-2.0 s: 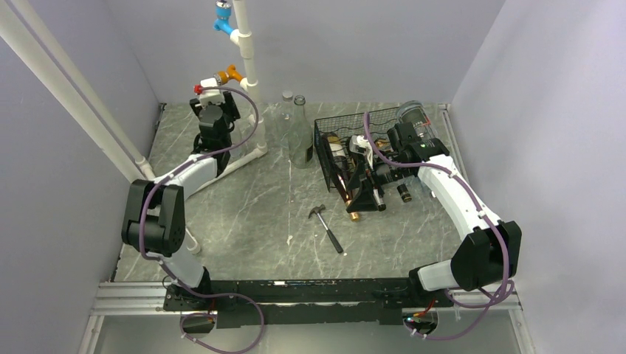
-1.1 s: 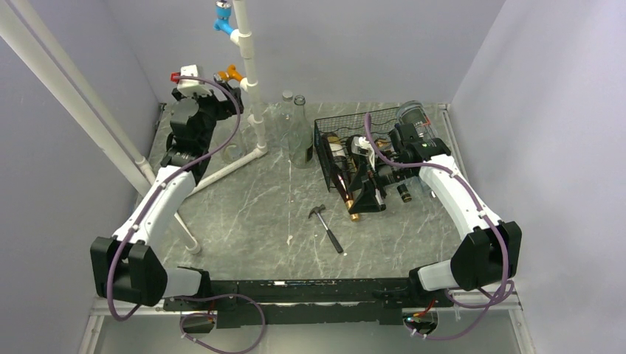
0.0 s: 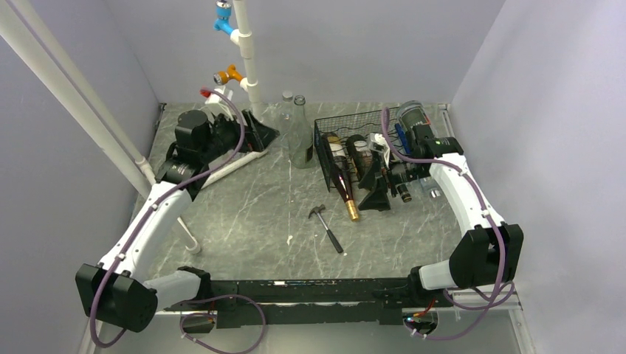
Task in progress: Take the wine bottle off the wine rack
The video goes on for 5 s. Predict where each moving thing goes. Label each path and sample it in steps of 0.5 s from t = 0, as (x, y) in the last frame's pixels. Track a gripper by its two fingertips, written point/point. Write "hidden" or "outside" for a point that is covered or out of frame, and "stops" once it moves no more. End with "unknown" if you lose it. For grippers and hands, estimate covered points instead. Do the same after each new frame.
robot's left gripper: (257, 130)/(278, 132) (269, 147)/(290, 159) (266, 157)/(287, 171) (269, 161)/(290, 175) (269, 161)/(290, 175) (269, 161)/(290, 175) stops
robot's right gripper: (359, 207)/(358, 187) (361, 204)/(361, 185) (363, 202)/(364, 183) (368, 198)/(370, 180) (373, 194)/(376, 177) (382, 185)/(388, 168) (389, 172)/(398, 156) (397, 157)/(411, 143) (413, 142)/(431, 132) (432, 135)/(451, 132) (434, 137)/(453, 136)

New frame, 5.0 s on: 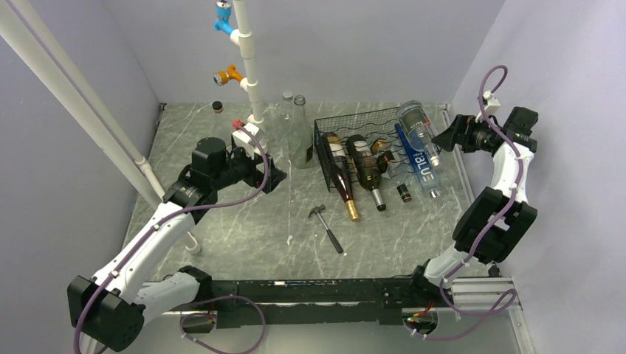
clear bottle with dark label: (418, 127) (418, 127) (418, 127) (418, 127) (418, 127) (417, 127) (419, 130) (419, 126) (413, 123) (394, 120) (353, 129)
robot's right gripper: (433, 139)/(451, 139) (420, 149)/(439, 148) (415, 153)/(433, 152) (412, 155)/(428, 155) (414, 156)/(428, 156) (418, 156)/(425, 156) (418, 158)/(425, 160) (418, 154)/(425, 156) (413, 154)/(419, 156) (394, 149)/(399, 149) (359, 160)/(362, 158)

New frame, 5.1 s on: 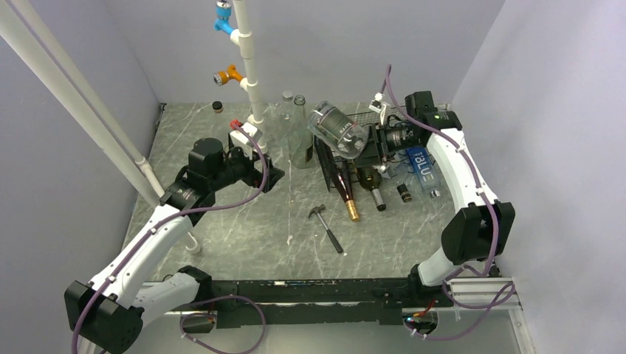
clear bottle with dark label: (341, 132) (329, 150) (317, 178) (310, 209) (310, 222) (309, 231) (310, 229) (310, 227) (309, 226) (309, 226) hidden
robot's left gripper: (262, 156)/(283, 172) (261, 155)/(283, 172) (251, 149)/(275, 166) (246, 147)/(272, 163) stops
robot's right gripper: (354, 164)/(357, 162) (344, 179)/(348, 176) (345, 201)/(348, 195) (348, 219)/(349, 211) (348, 226)/(346, 217) (349, 220)/(345, 210) (352, 215)/(346, 206) (350, 213)/(343, 204) (346, 212)/(339, 203) (344, 218)/(326, 197) (335, 219)/(315, 194)

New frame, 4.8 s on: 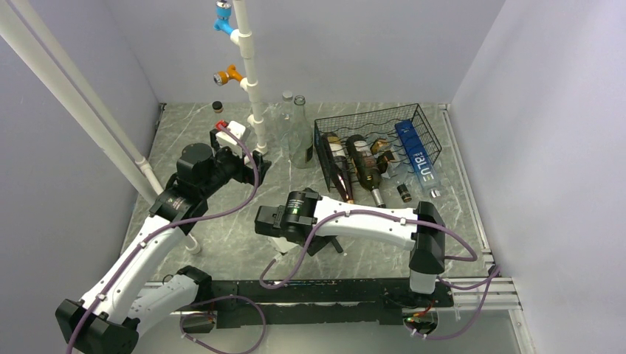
robot's left gripper: (244, 147)/(270, 162) (242, 147)/(269, 161) (241, 147)/(269, 161) (241, 146)/(268, 161) (249, 149)/(274, 166) (260, 154)/(282, 171) (272, 163)/(291, 179) (294, 176)/(314, 190) (307, 178)/(339, 189) (299, 187)/(330, 198) (296, 196)/(326, 203)
robot's right gripper: (337, 220)/(317, 196) (328, 219)/(308, 192) (323, 215)/(305, 185) (328, 187)/(321, 151) (356, 176)/(364, 144) (368, 178)/(385, 158) stops

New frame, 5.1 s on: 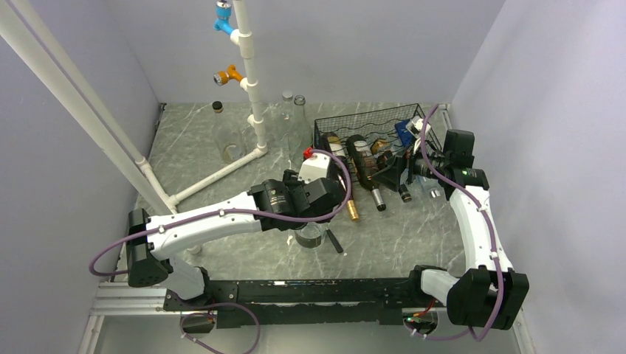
clear bottle with dark label: (309, 226) (309, 226) (309, 226) (302, 220) (287, 207) (270, 176) (265, 161) (267, 153) stops
robot's left gripper: (297, 198)/(325, 205) (301, 203)/(323, 208) (302, 205)/(319, 210) (306, 206)/(317, 210) (290, 193)/(301, 197) (262, 156)/(273, 157) (259, 141)/(269, 142) (257, 130)/(267, 129) (259, 130)/(269, 129) (258, 120)/(273, 118) (249, 111)/(276, 109)

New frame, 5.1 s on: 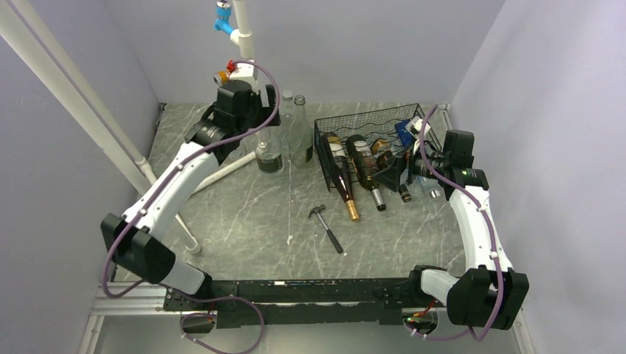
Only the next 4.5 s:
robot's left gripper: (247, 110)/(278, 110) (264, 119)/(291, 127) (269, 142)/(292, 154) (270, 150)/(292, 164) stops
robot's right gripper: (372, 176)/(386, 162) (373, 176)/(387, 161) (373, 178)/(387, 162) (376, 178)/(390, 163) (380, 177)/(396, 163) (385, 176)/(404, 164) (388, 183)/(407, 174) (389, 187)/(409, 183) (391, 185)/(407, 183) (387, 188)/(400, 188)

